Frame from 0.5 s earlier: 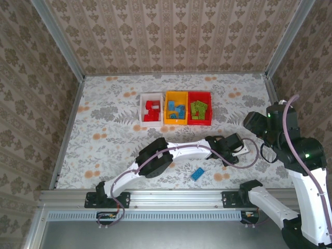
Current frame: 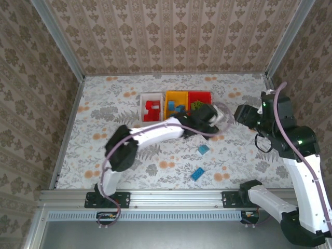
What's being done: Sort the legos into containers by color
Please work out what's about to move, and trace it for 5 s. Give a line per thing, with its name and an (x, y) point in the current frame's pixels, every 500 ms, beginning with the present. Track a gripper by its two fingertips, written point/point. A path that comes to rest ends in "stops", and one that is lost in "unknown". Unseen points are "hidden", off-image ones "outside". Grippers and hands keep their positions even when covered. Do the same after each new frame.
square light blue lego brick: (203, 149) (203, 149) (203, 149) (203, 149) (203, 149) (203, 149) (195, 135) (185, 118) (177, 104) stops
robot's left gripper: (211, 127)/(215, 131) (153, 105)/(158, 105) (149, 109)/(155, 109) (147, 111)/(156, 110) (150, 111)/(163, 113) (155, 135)/(166, 140) (154, 134)/(165, 140) (148, 123)/(161, 128) (151, 118)/(164, 122) (152, 116)/(166, 120) (171, 129)/(182, 138)
robot's right gripper: (239, 111)/(254, 117) (189, 115)/(202, 116) (181, 118)/(193, 119) (181, 120)/(193, 120) (197, 140)/(212, 146) (198, 142)/(208, 151) (201, 146)/(204, 149) (180, 105)/(184, 107) (178, 99)/(182, 100) (175, 97)/(183, 99) (184, 94)/(195, 96)

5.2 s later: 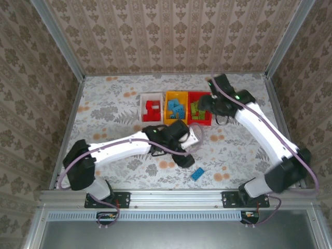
long blue lego brick: (197, 174) (197, 174) (197, 174) (190, 155) (181, 124) (181, 113) stops
robot's left gripper: (183, 149)/(191, 162) (197, 165)/(205, 179) (193, 170)/(200, 179) (191, 161)/(196, 166) (173, 113)/(179, 115) (174, 111)/(181, 113) (172, 108)/(183, 110) (126, 114)/(143, 108) (92, 125)/(111, 116) (91, 140)/(110, 137) (96, 122)/(114, 119)
robot's right gripper: (202, 105)/(214, 108) (218, 112)/(233, 118) (221, 116)/(235, 122) (219, 117)/(233, 123) (202, 106)/(214, 112) (200, 108)/(211, 113) (199, 109)/(210, 114) (199, 115)/(215, 118) (215, 110)/(234, 113) (225, 129)/(244, 129) (227, 118)/(245, 120)

